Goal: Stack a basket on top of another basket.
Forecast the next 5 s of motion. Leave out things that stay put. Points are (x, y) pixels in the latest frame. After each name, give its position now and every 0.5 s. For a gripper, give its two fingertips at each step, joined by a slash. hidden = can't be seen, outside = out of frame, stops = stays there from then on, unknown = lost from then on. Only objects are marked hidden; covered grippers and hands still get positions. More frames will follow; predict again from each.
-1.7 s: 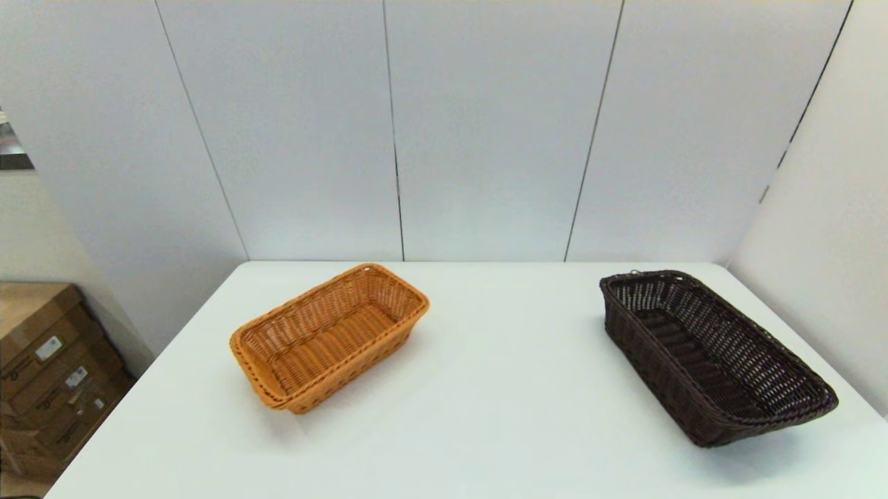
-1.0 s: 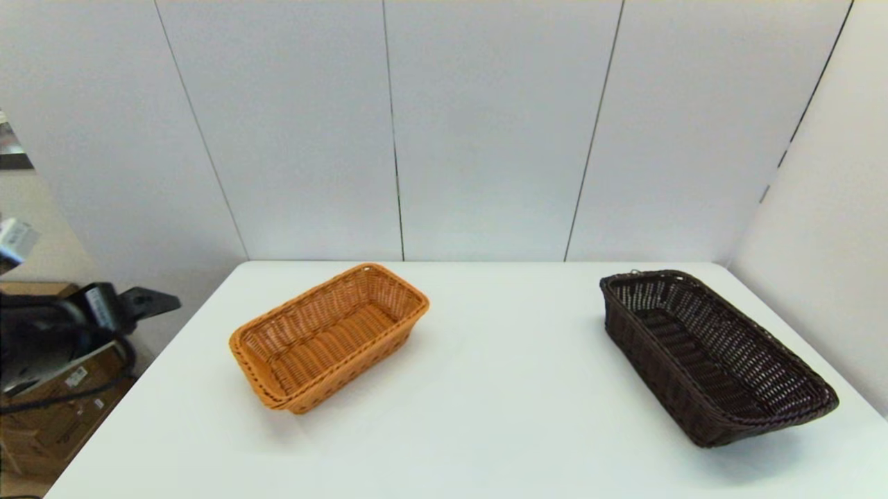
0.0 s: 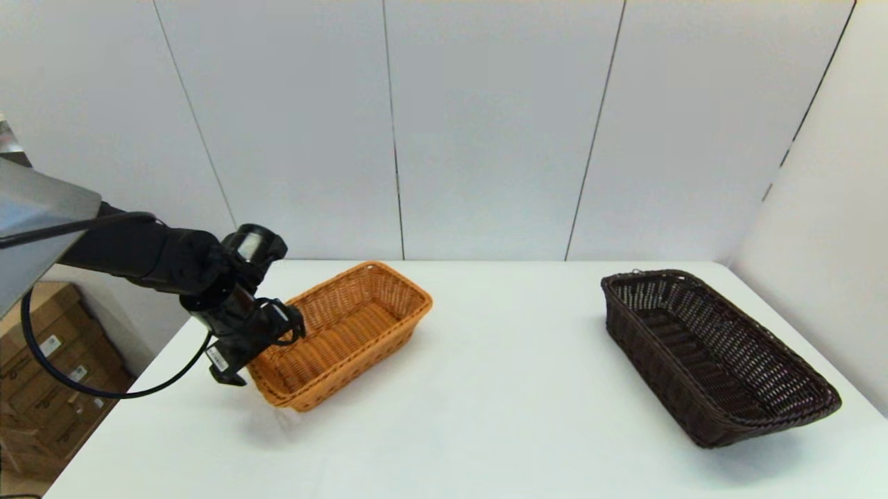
orange wicker basket: (330, 338) (330, 338) (343, 332) (354, 319) (366, 295) (392, 306) (422, 341) (452, 375) (458, 379) stops
robot's left gripper: (252, 374)/(304, 331) (262, 393)/(313, 349) (275, 384)/(300, 362) (286, 368)/(293, 362) (304, 337)/(310, 330) (334, 341)/(341, 337) (362, 371)/(370, 370) (372, 377)/(379, 376) (376, 383)/(383, 382) stops

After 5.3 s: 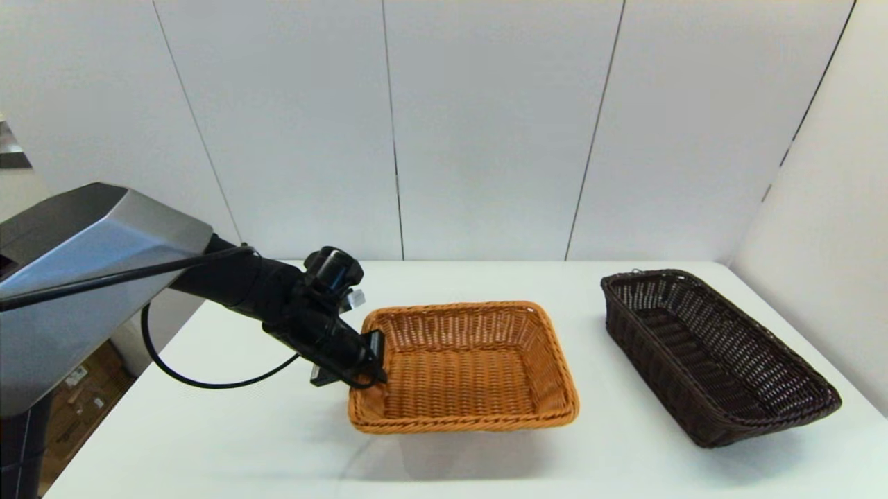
robot's left gripper: (382, 378)/(389, 376) (372, 382)/(400, 373) (359, 382)/(403, 369) (355, 366)/(406, 352) (327, 349)/(386, 333) (221, 326)/(293, 304) (12, 393)/(110, 374) outside outside outside outside

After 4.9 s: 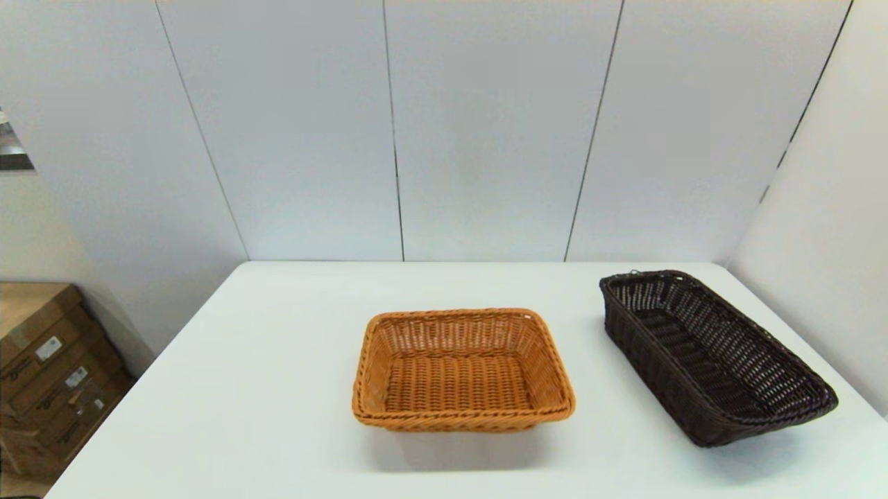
robot's right gripper: outside outside outside outside (804, 368)/outside (746, 351)/(836, 402) (758, 368)/(845, 428) (744, 382)/(825, 442) (730, 395)/(807, 455) (728, 403)/(803, 462) (735, 422)/(776, 456)

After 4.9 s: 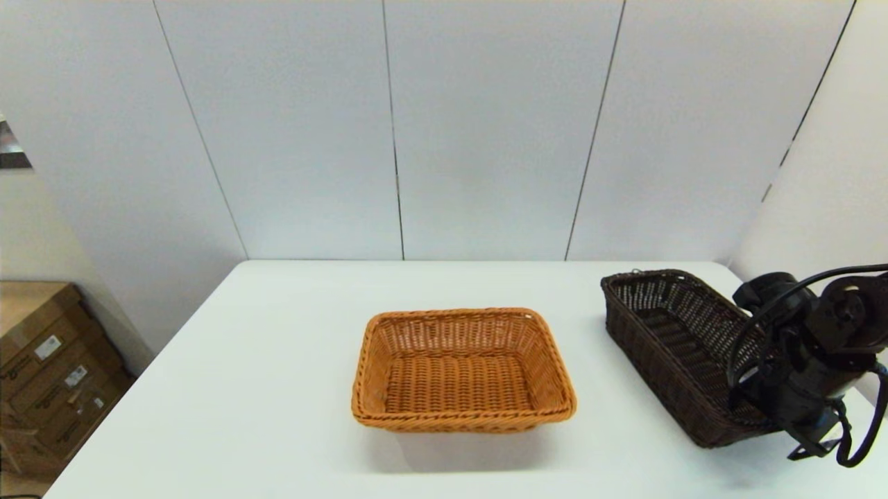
dark brown wicker basket: (713, 358) (703, 356) (704, 352) (707, 348) (713, 338) (729, 309) (713, 299) (682, 298) (651, 297) (600, 304) (549, 312)
robot's right gripper: (731, 416)/(785, 460) (750, 435)/(762, 445) (761, 430)/(771, 440) (769, 416)/(778, 425) (777, 399)/(785, 409) (790, 377)/(796, 388) (793, 360)/(800, 371) (782, 349)/(790, 359) (738, 350)/(746, 358) (682, 352)/(691, 357) (636, 342)/(644, 346)

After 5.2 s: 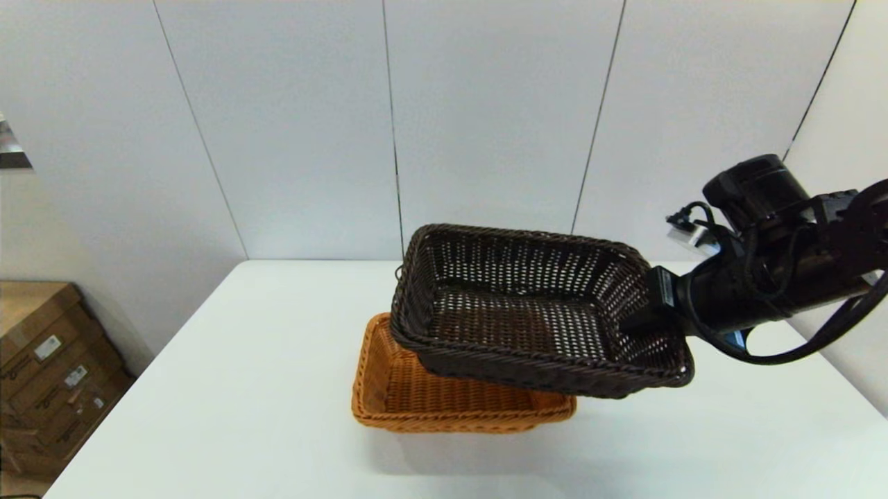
dark brown wicker basket: (537, 312) (480, 322) (461, 329) (447, 333) (453, 329) (458, 324) (462, 325) (463, 331) (462, 341) (461, 345) (471, 347)
robot's right gripper: (620, 336)/(628, 341) (565, 337)/(573, 340) (533, 342)/(541, 345) (527, 344)/(534, 346) (532, 338)/(539, 340) (537, 332)/(545, 334) (539, 338)/(546, 341) (541, 342)/(548, 344) (539, 350)/(546, 353) (538, 354)/(546, 357) (525, 345)/(560, 356)

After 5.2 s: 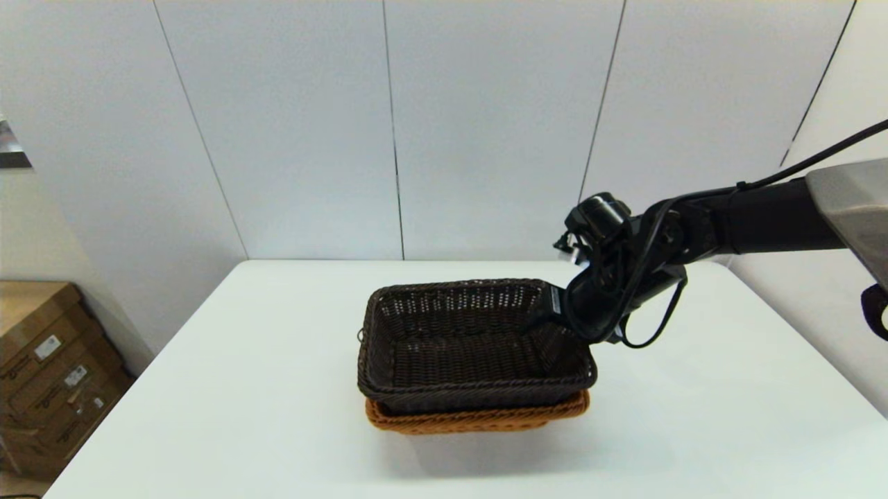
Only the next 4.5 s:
robot's right gripper: (522, 340)/(563, 353) (514, 317)/(564, 333) (539, 278)/(596, 300) (596, 266)/(657, 291) (712, 298)/(787, 322) (877, 358)/outside outside outside outside outside

